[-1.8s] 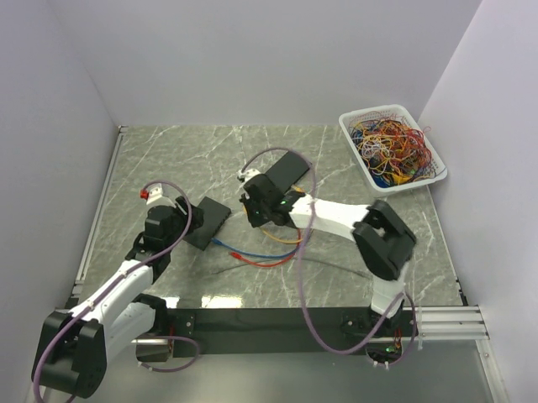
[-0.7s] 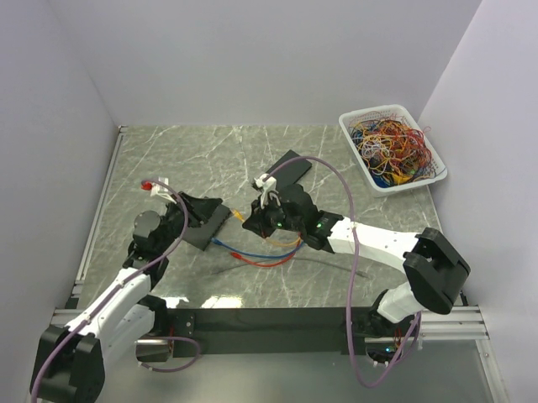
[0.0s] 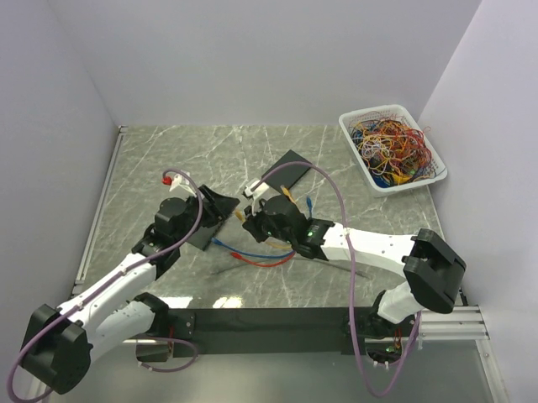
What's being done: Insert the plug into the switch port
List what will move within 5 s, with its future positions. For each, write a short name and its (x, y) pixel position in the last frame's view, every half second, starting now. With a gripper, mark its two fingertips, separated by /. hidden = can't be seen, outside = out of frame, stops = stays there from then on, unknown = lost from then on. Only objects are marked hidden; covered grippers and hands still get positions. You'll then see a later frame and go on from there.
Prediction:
yellow ethernet cable: (274, 222) (274, 223) (274, 223) (274, 223) (269, 222) (261, 226) (267, 235) (267, 240) stops
robot's left gripper: (226, 205)/(237, 199) (230, 207)/(240, 202) (231, 208)/(238, 205) (236, 209)/(239, 207) (230, 204)/(232, 203) (224, 205)/(226, 205) (226, 211)/(227, 212) stops
robot's right gripper: (244, 224)/(245, 224) (243, 227)/(244, 227) (245, 225)/(246, 224) (244, 226)/(244, 226) (235, 231)/(244, 223) (240, 221)/(247, 214) (247, 223)/(247, 217) (241, 222)/(240, 218) (231, 226)/(229, 222) stops

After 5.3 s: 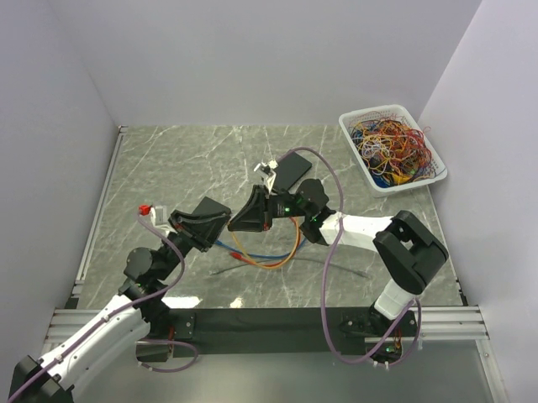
yellow ethernet cable: (269, 242) (283, 235) (309, 229) (307, 233) (285, 230) (274, 231) stops
robot's left gripper: (225, 211)/(228, 214) (215, 208)/(226, 210) (193, 202)/(208, 199) (183, 208)/(196, 200) (185, 211)/(197, 203) (189, 209)/(199, 201) (190, 211)/(200, 202) stops
robot's right gripper: (227, 227)/(227, 226) (243, 214)/(243, 213) (268, 182)/(270, 181) (257, 211)/(259, 210) (238, 226)/(239, 224) (230, 234)/(232, 232) (226, 237)/(228, 235) stops

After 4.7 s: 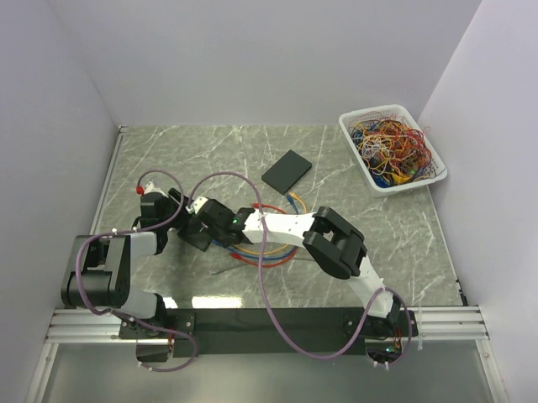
robot's left gripper: (192, 213)/(201, 204) (193, 214)/(202, 204) (196, 212)/(205, 204) (197, 210)/(206, 202) (195, 208)/(204, 200) (192, 212)/(202, 203) (186, 199)/(197, 190) (179, 197)/(191, 189) (173, 210)/(187, 202) (172, 217)/(185, 208) (172, 215)/(184, 207)
robot's right gripper: (224, 238)/(226, 236) (226, 236)/(228, 234) (228, 233)/(229, 231) (227, 231)/(228, 229) (224, 230)/(225, 228) (216, 233)/(221, 227) (205, 214)/(213, 206) (239, 206)/(248, 199) (268, 197)/(278, 194) (265, 205)/(279, 200) (263, 212)/(280, 205)

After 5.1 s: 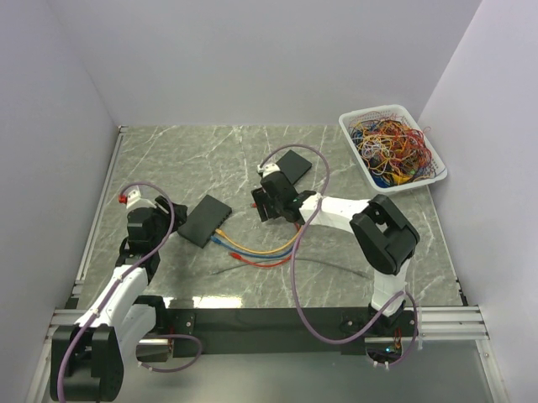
yellow ethernet cable: (271, 232) (271, 232) (271, 232) (271, 232) (271, 232) (270, 232) (264, 235) (257, 238) stops
red ethernet cable: (272, 238) (272, 238) (272, 238) (262, 241) (251, 244) (246, 246) (230, 258) (224, 259) (223, 260) (228, 258) (233, 257)
blue ethernet cable: (266, 238) (266, 238) (266, 238) (266, 238) (266, 238) (266, 238) (265, 248) (263, 254) stops
grey ethernet cable: (290, 264) (290, 264) (290, 264) (290, 264) (290, 264) (290, 264) (282, 270) stops
robot's left gripper: (171, 215)/(184, 207) (172, 215)/(184, 207) (172, 215)/(184, 207) (172, 215)/(184, 207) (172, 215)/(184, 207) (173, 214)/(184, 206) (201, 201)/(211, 196) (215, 202)/(224, 198) (227, 202)/(228, 202) stops
robot's right gripper: (262, 212)/(279, 205) (259, 211)/(276, 204) (258, 208)/(275, 202) (264, 205)/(268, 204) (265, 206)/(265, 206) (262, 201)/(262, 201) (241, 217)/(241, 217) (235, 216)/(235, 216) (236, 218)/(236, 218) (232, 224)/(241, 215) (244, 212)/(247, 205)

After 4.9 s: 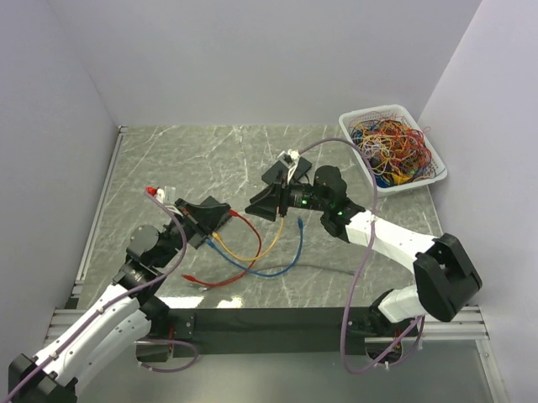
yellow ethernet cable: (254, 236) (253, 237) (260, 245) (259, 245) (258, 244) (258, 243) (256, 243) (256, 243) (256, 243) (256, 240) (254, 239)
red ethernet cable: (232, 257) (235, 254) (238, 247) (242, 241) (241, 240) (240, 240) (239, 242) (239, 242) (234, 244) stops
grey ethernet cable: (278, 271) (277, 269) (281, 263) stops
robot's left gripper: (228, 205)/(228, 205) (230, 206)/(230, 206) (230, 206)/(231, 206) (210, 193)/(221, 191) (218, 200)/(227, 195) (223, 199)/(231, 194) (229, 199)/(234, 197) (231, 198)/(233, 197) (228, 202)/(230, 202) (230, 210)/(231, 211) (231, 210)/(232, 211)
robot's right gripper: (245, 209)/(249, 201) (243, 222)/(243, 215) (242, 223)/(242, 223) (246, 213)/(246, 213) (247, 211)/(247, 211) (246, 213)/(246, 213) (243, 214)/(243, 214) (242, 216)/(242, 216) (245, 209)/(253, 201) (241, 220)/(240, 217) (241, 221)/(240, 219)

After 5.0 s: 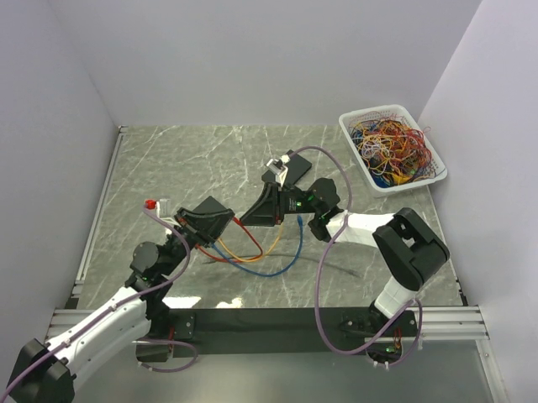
red ethernet cable: (233, 243) (234, 243) (234, 243) (234, 243) (234, 243) (234, 242) (262, 228) (318, 176) (346, 178) (292, 210) (278, 217)
robot's left gripper: (231, 210)/(232, 211) (233, 210)/(234, 211) (233, 209)/(234, 210) (234, 210)/(235, 210) (234, 209)/(235, 210) (214, 205)/(226, 207) (198, 210)/(212, 205) (198, 218)/(210, 212) (197, 218)/(209, 211) (194, 219)/(206, 211) (187, 211)/(199, 202)
robot's right gripper: (241, 221)/(240, 219) (240, 220)/(239, 219) (240, 220)/(239, 219) (238, 220)/(238, 219) (238, 220)/(237, 220) (240, 217)/(239, 217) (274, 185)/(275, 184) (317, 150)/(318, 149) (286, 160)/(288, 159) (248, 209)/(249, 208) (235, 226)/(236, 225)

